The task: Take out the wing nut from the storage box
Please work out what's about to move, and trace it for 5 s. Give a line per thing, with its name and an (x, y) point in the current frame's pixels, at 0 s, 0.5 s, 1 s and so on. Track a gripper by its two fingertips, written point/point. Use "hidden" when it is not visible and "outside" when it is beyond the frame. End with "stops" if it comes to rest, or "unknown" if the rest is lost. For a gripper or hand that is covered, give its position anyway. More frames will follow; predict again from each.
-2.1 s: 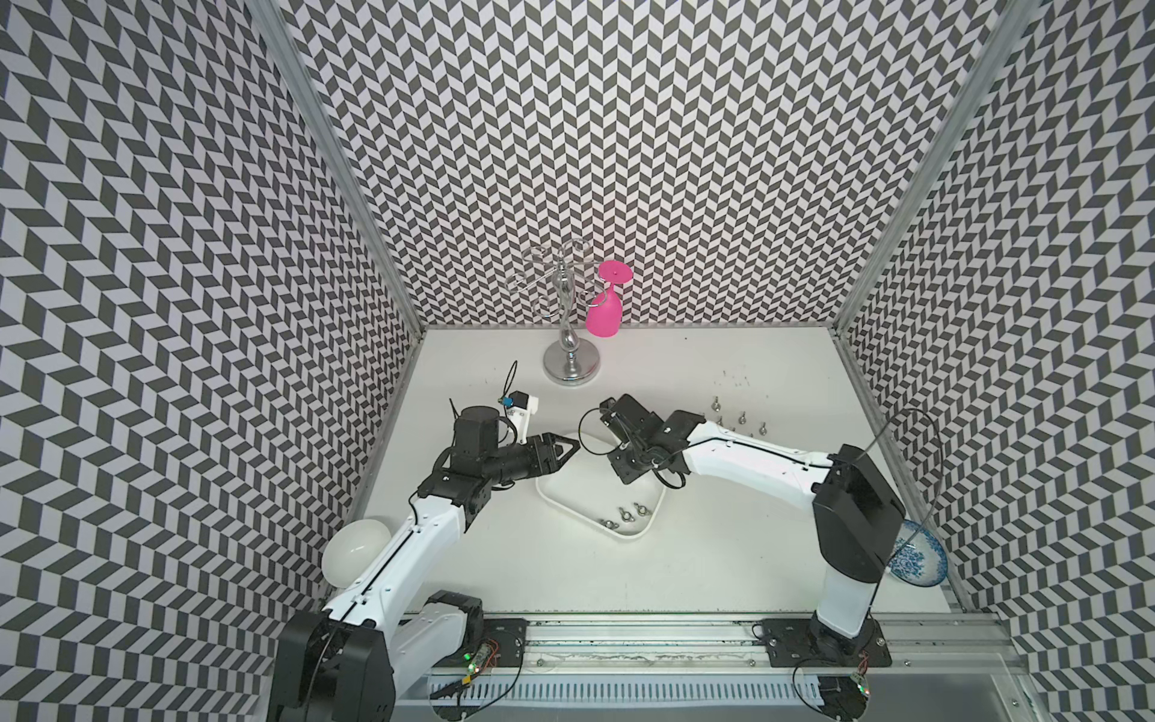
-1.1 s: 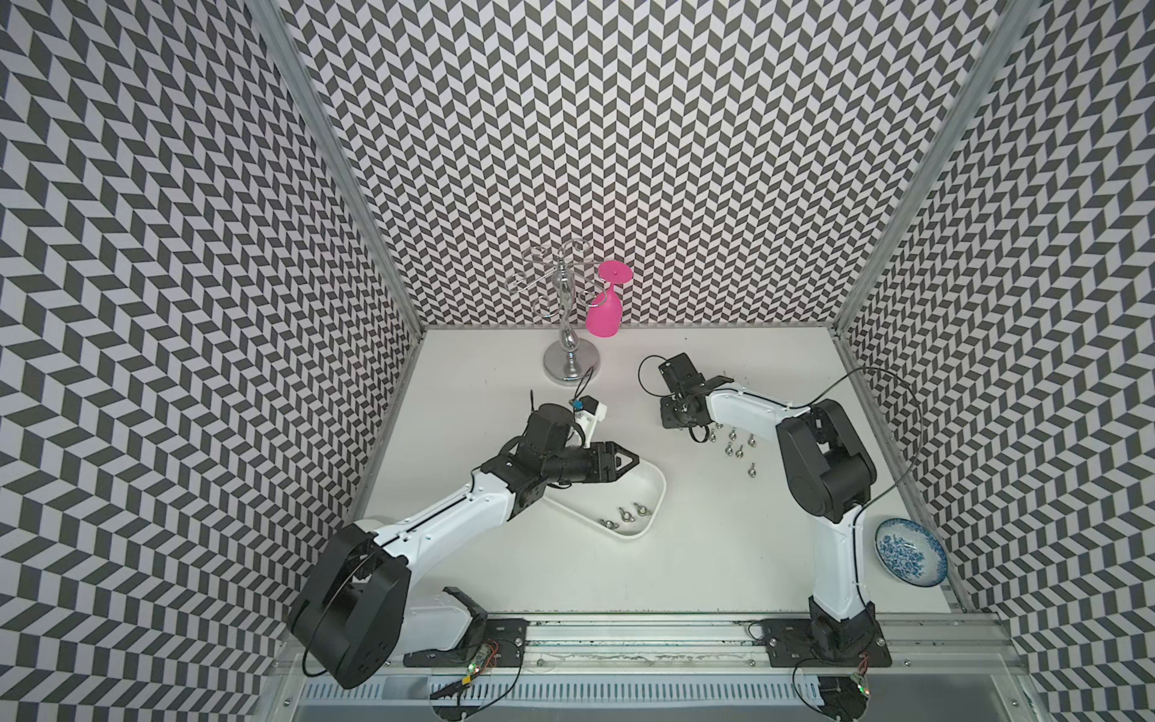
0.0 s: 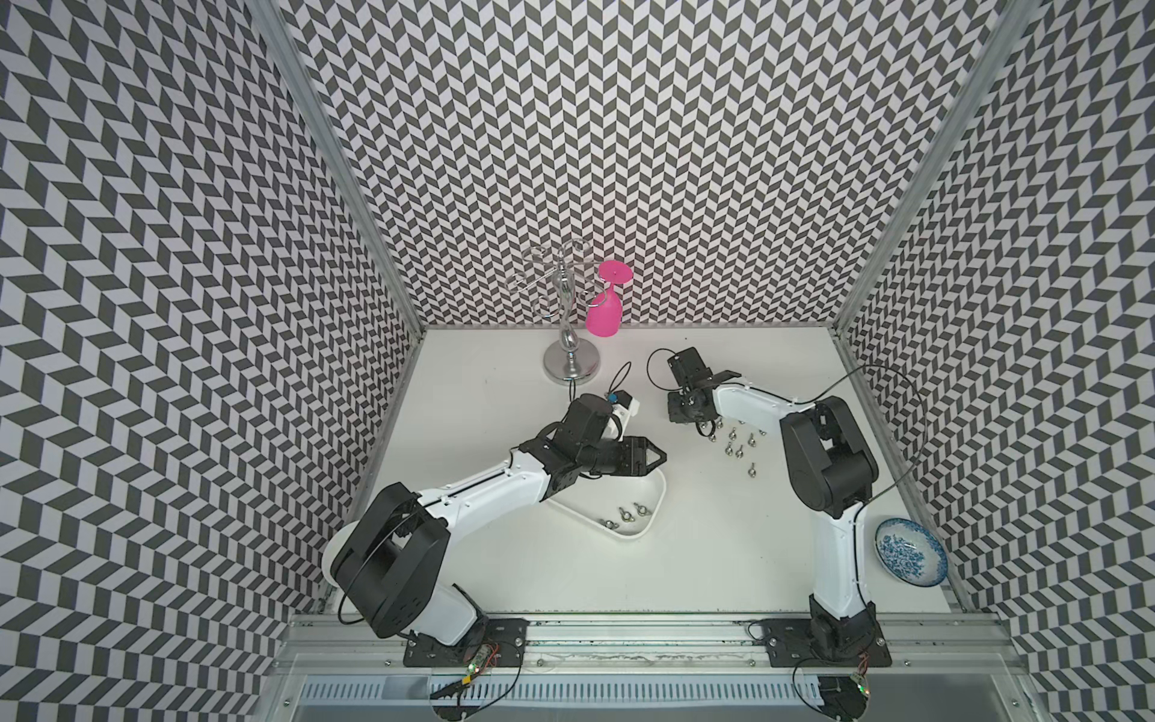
metal wing nut: (626, 514) (626, 514) (626, 514) (626, 514) (630, 516) (643, 522) (650, 523) hidden hidden hidden hidden
metal wing nut: (610, 523) (610, 523) (610, 523) (610, 523) (614, 525) (629, 533) stops
robot's left gripper: (647, 458)/(666, 458) (622, 437)/(640, 435) (535, 444)/(552, 433) (534, 459)/(547, 444) (547, 471)/(560, 457) (553, 491)/(566, 477) (556, 501)/(570, 485) (535, 485)/(559, 462) (535, 471)/(560, 452) stops
robot's right gripper: (680, 410)/(691, 410) (685, 380)/(696, 380) (670, 411)/(676, 410) (663, 442)/(665, 442) (676, 446)/(678, 446) (699, 488)/(702, 487) (685, 491)/(690, 490) (642, 500)/(654, 493) (649, 516)/(661, 505) stops

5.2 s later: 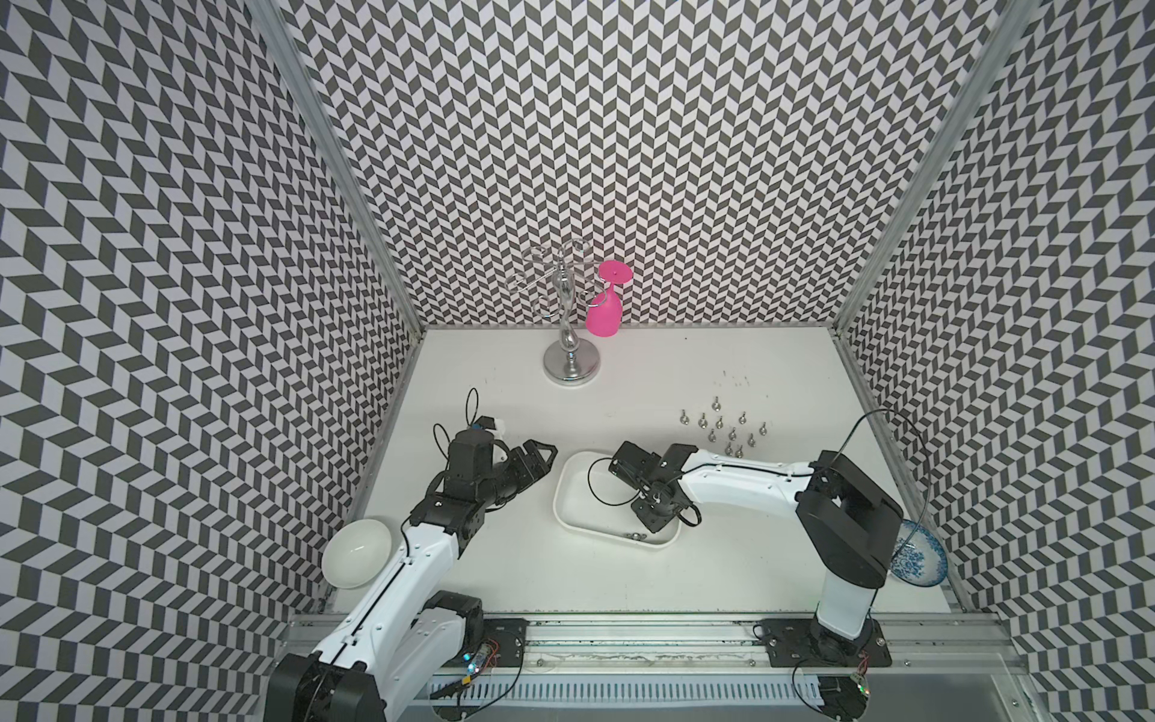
robot's left gripper: (530, 469)/(555, 450) (542, 464)/(563, 450) (588, 467)/(610, 461) (645, 478)/(667, 477) (677, 483)/(700, 484) (689, 483)/(712, 483) (686, 477)/(709, 478) (667, 473)/(690, 473) (587, 449)/(611, 441) (551, 487)/(552, 487) (557, 473)/(573, 460)
robot's right gripper: (656, 514)/(660, 510) (655, 503)/(657, 501) (656, 480)/(658, 479) (698, 438)/(700, 438) (728, 452)/(730, 452) (730, 473)/(732, 473) (726, 474)/(728, 474) (720, 473)/(731, 473) (718, 449)/(721, 449) (657, 467)/(658, 467) (642, 516)/(655, 509)

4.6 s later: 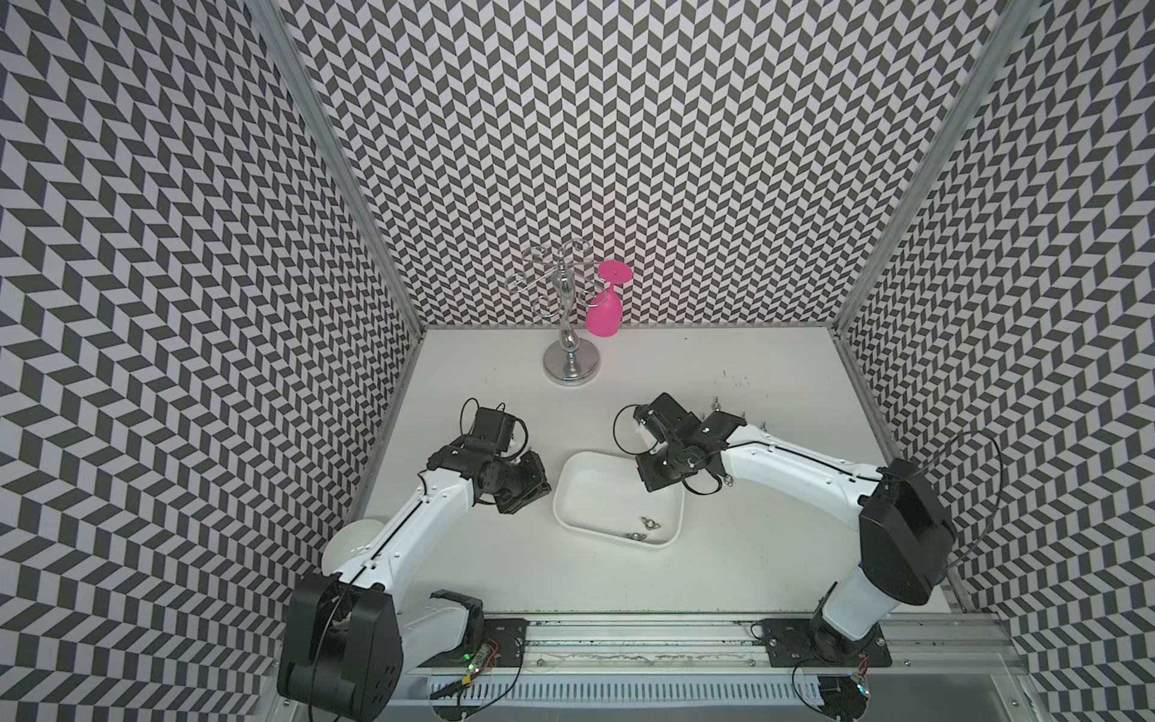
metal wing nut: (650, 523) hidden hidden hidden hidden hidden hidden (772, 486) stops
robot's left gripper: (548, 489)/(548, 489) (566, 457)/(580, 445) (575, 452)/(588, 441) (575, 452)/(588, 440) (586, 457)/(600, 447) (619, 455)/(633, 448) (692, 451)/(708, 450) (690, 455)/(707, 454) (681, 452)/(697, 450) stops
robot's right gripper: (643, 478)/(647, 476) (641, 518)/(653, 510) (640, 525)/(651, 517) (642, 520)/(643, 519) (623, 474)/(624, 473) (678, 444)/(680, 444) (765, 455)/(767, 456) (777, 479)/(779, 480) stops

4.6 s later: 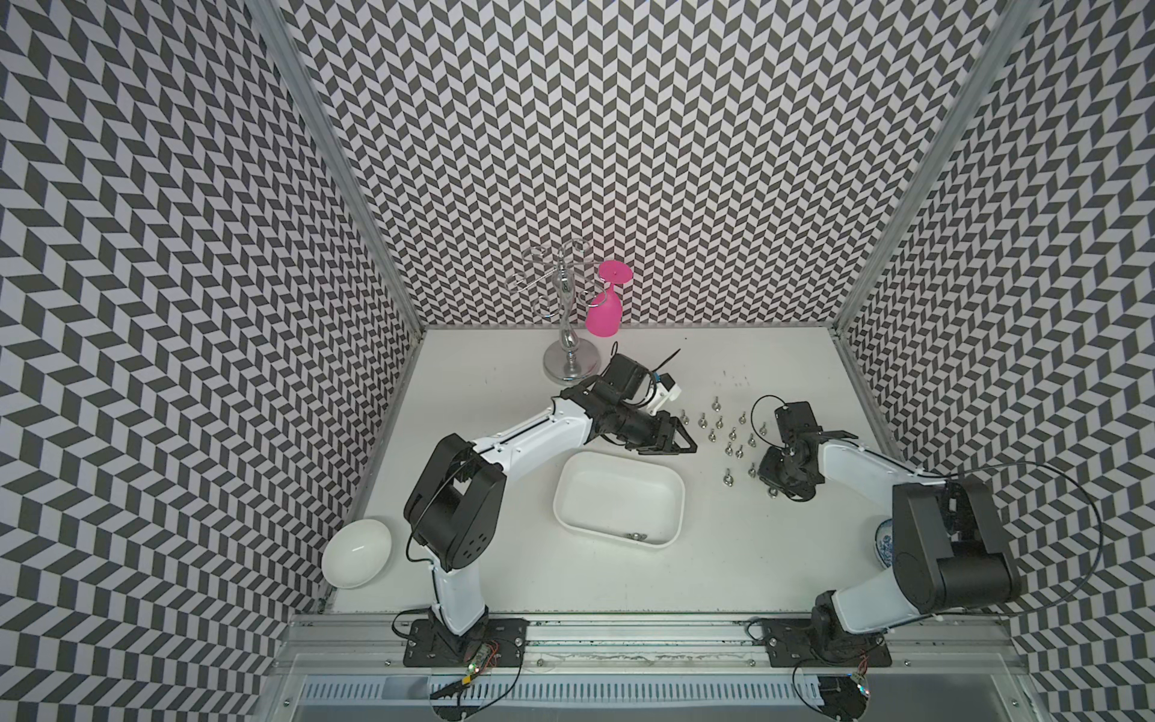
white storage box: (619, 498) (619, 498) (619, 498) (619, 498) (619, 498) (619, 498) (619, 498) (619, 498) (617, 493) (609, 474) (610, 474)
metal wing nut: (635, 536) (635, 536) (635, 536) (635, 536) (635, 536) (635, 536) (635, 536) (635, 536) (636, 528) (640, 497) (642, 476)
robot's left gripper: (680, 451)/(696, 449) (673, 446)/(689, 444) (619, 432)/(634, 427) (559, 455)/(572, 444) (550, 483)/(564, 470) (545, 500)/(558, 487) (529, 467)/(538, 455) (542, 421)/(550, 410) (577, 410)/(585, 401) (573, 443)/(582, 435) (567, 469)/(577, 461)
robot's right gripper: (771, 482)/(778, 485) (773, 471)/(784, 477) (785, 430)/(797, 436) (776, 418)/(787, 424) (759, 415)/(768, 420) (732, 429)/(733, 429) (698, 508)/(698, 508) (677, 576)/(677, 576) (664, 554)/(664, 554) (662, 512)/(662, 512) (659, 479)/(660, 479)

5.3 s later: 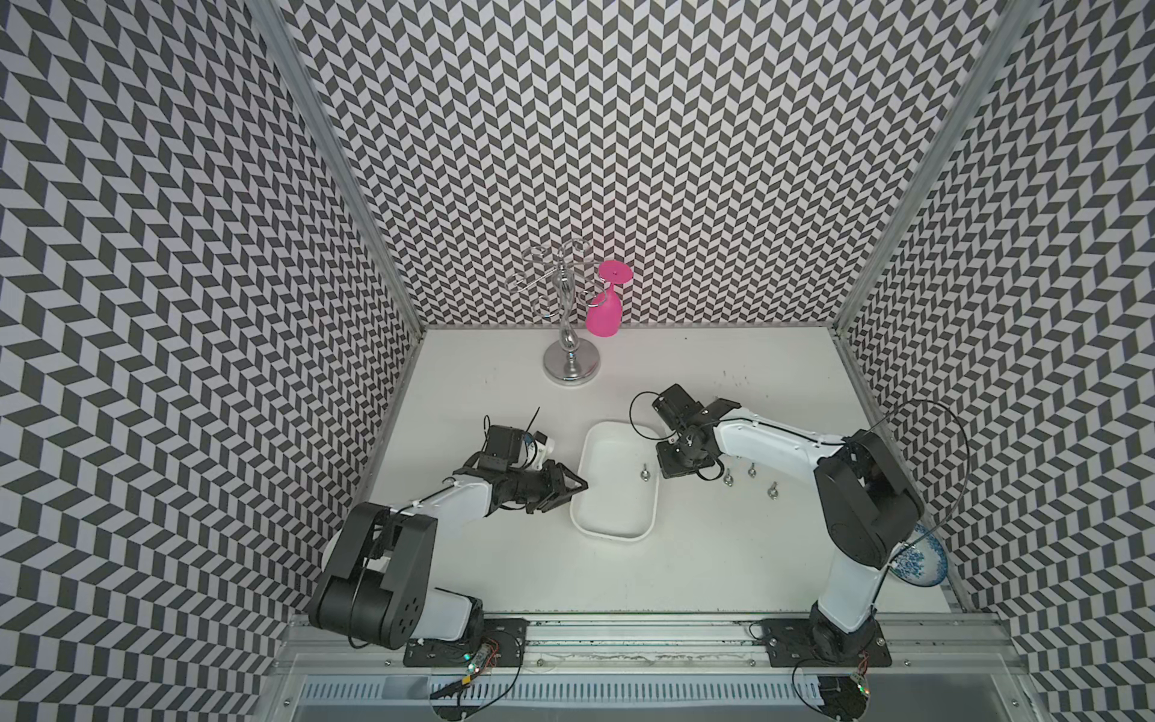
robot's left gripper: (577, 495)/(587, 487) (569, 490)/(583, 479) (539, 459)/(557, 445) (543, 454)/(561, 441) (547, 456)/(563, 443) (549, 457)/(565, 444) (548, 467)/(564, 454) (548, 466)/(564, 454) (603, 447)/(619, 442) (644, 453)/(661, 448) (647, 454)/(665, 448)
robot's right gripper: (672, 469)/(672, 469) (667, 445)/(673, 444) (635, 459)/(648, 454) (632, 464)/(645, 460) (638, 463)/(652, 460) (640, 468)/(652, 465) (648, 471)/(653, 470) (651, 470)/(653, 469) (687, 425)/(689, 425) (706, 454)/(708, 454) (701, 460)/(704, 460)

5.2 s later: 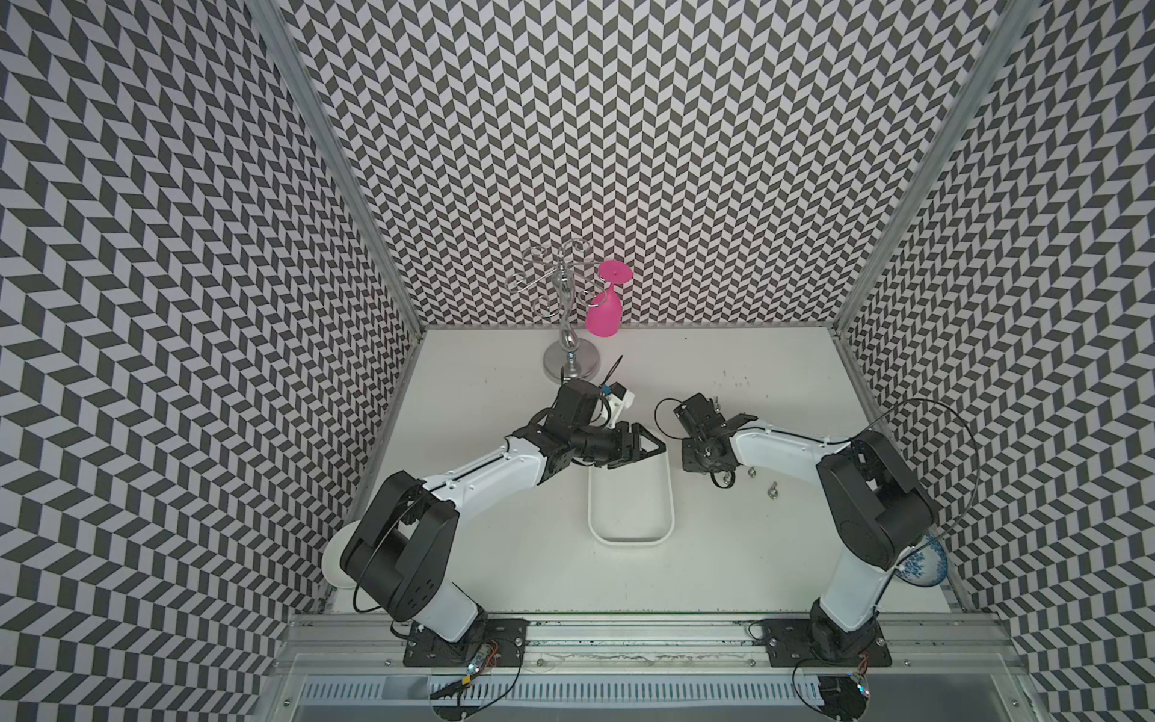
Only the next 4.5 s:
robot's left gripper: (647, 454)/(665, 448) (628, 440)/(651, 435) (513, 393)/(561, 388) (464, 408)/(512, 398) (454, 400)/(500, 390) (442, 408)/(486, 398) (449, 404)/(493, 399) (467, 412)/(511, 412) stops
robot's right gripper: (700, 459)/(704, 459) (694, 435)/(713, 435) (780, 356)/(835, 374) (777, 367)/(832, 378) (777, 369)/(830, 378) (780, 376)/(831, 383) (770, 408)/(817, 410) (767, 424)/(813, 425) (766, 407)/(811, 410) (766, 407)/(811, 411)

